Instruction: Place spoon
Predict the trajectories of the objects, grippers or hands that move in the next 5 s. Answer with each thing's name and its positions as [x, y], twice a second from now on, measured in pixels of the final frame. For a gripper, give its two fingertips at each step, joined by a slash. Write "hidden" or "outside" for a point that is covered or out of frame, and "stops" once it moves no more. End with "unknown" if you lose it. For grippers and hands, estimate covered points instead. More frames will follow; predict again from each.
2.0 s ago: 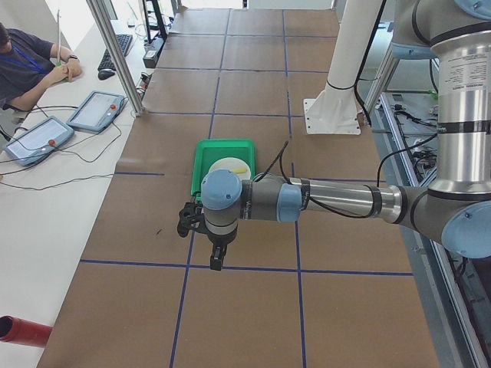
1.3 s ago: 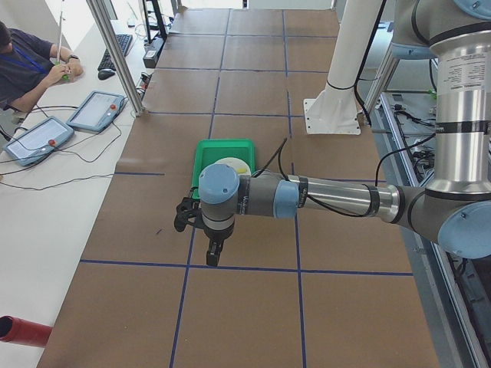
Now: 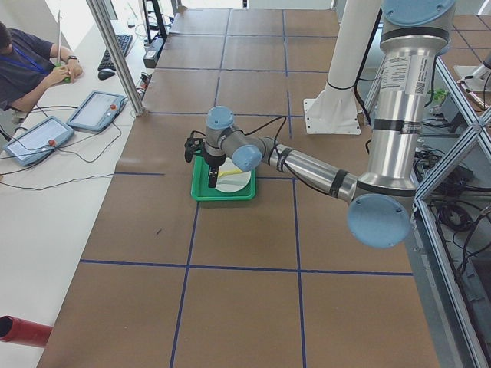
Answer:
black robot gripper: [212, 188]/[213, 184] [222, 180]/[222, 176] [229, 178]/[229, 174] [229, 176]/[229, 172] [229, 174]/[229, 171] [229, 174]/[229, 171] [229, 175]/[229, 172] [229, 175]/[229, 172] [229, 174]/[229, 172] [229, 174]/[229, 172] [225, 167]/[225, 165]

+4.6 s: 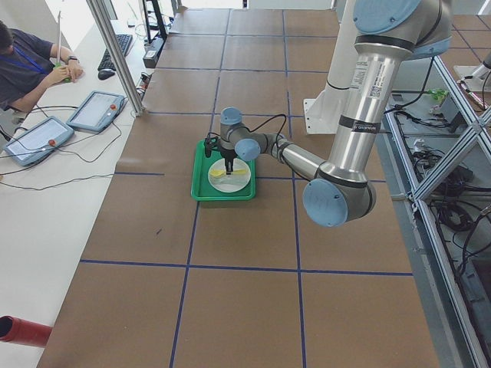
yellow plastic spoon: [228, 173] [223, 164] [221, 158] [224, 155] [228, 152] stops
black robot gripper: [229, 174]/[229, 172] [225, 166]/[225, 164] [223, 159]/[223, 157] [226, 156]/[226, 154] [229, 153]/[229, 150] [228, 152]/[228, 149] [220, 161]/[220, 158] [218, 206]/[218, 202] [217, 252]/[217, 247] [216, 278]/[217, 274] [217, 278]/[218, 273]

